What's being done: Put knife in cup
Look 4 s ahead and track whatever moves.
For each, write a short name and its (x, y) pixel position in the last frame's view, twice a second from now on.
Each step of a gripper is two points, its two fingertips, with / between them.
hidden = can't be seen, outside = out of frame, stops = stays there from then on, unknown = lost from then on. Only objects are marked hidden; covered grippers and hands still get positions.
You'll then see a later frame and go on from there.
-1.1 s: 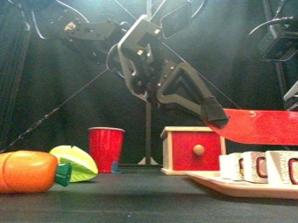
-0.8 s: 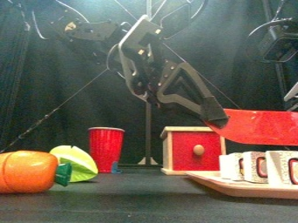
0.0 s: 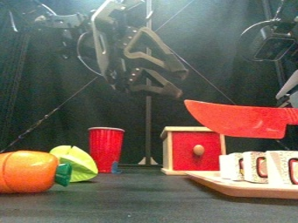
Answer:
red plastic knife: (265, 120) (243, 108) (190, 85) (161, 90) (137, 100) (135, 110) (130, 110) (124, 112) (124, 114)
left gripper: (186, 75)/(181, 95) (143, 66)/(141, 84) (101, 65)/(102, 83) (77, 74)/(79, 93) (77, 75)/(79, 93) (76, 75)/(78, 94) (75, 76)/(77, 94) stops
right gripper: outside (296, 124)/(294, 120) (239, 95)/(235, 92) (193, 91)/(191, 88) (163, 94)/(161, 91) (156, 100)/(153, 96) (149, 100)/(147, 97) (143, 103)/(141, 100) (143, 106)/(141, 102)

